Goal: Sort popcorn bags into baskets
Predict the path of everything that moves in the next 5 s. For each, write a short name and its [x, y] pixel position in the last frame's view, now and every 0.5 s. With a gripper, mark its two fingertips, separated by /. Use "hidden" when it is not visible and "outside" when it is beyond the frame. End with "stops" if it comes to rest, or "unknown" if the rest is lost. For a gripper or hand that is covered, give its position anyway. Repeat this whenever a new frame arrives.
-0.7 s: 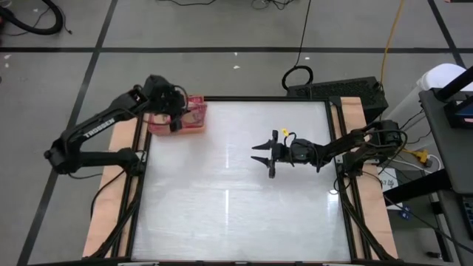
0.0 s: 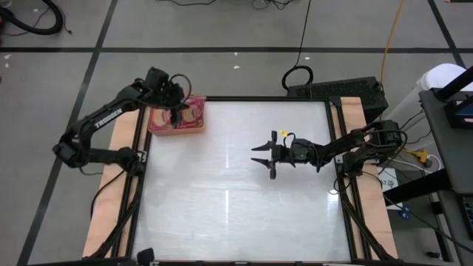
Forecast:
robot's left gripper: [188, 106]/[189, 107] [180, 98]/[182, 103] [175, 86]/[182, 93] [196, 109]/[198, 112] [200, 136]/[200, 136] [200, 138]/[200, 139] [198, 145]/[198, 145] [195, 147]/[195, 147] [194, 147]/[194, 147] [195, 150]/[195, 151] [194, 159]/[194, 159]
robot's right gripper: [250, 158]/[251, 150] [250, 158]/[251, 150] [250, 158]/[251, 150] [260, 149]/[261, 145] [280, 144]/[280, 144] [285, 146]/[285, 146] [290, 145]/[290, 145] [299, 141]/[299, 141] [297, 154]/[297, 154] stops

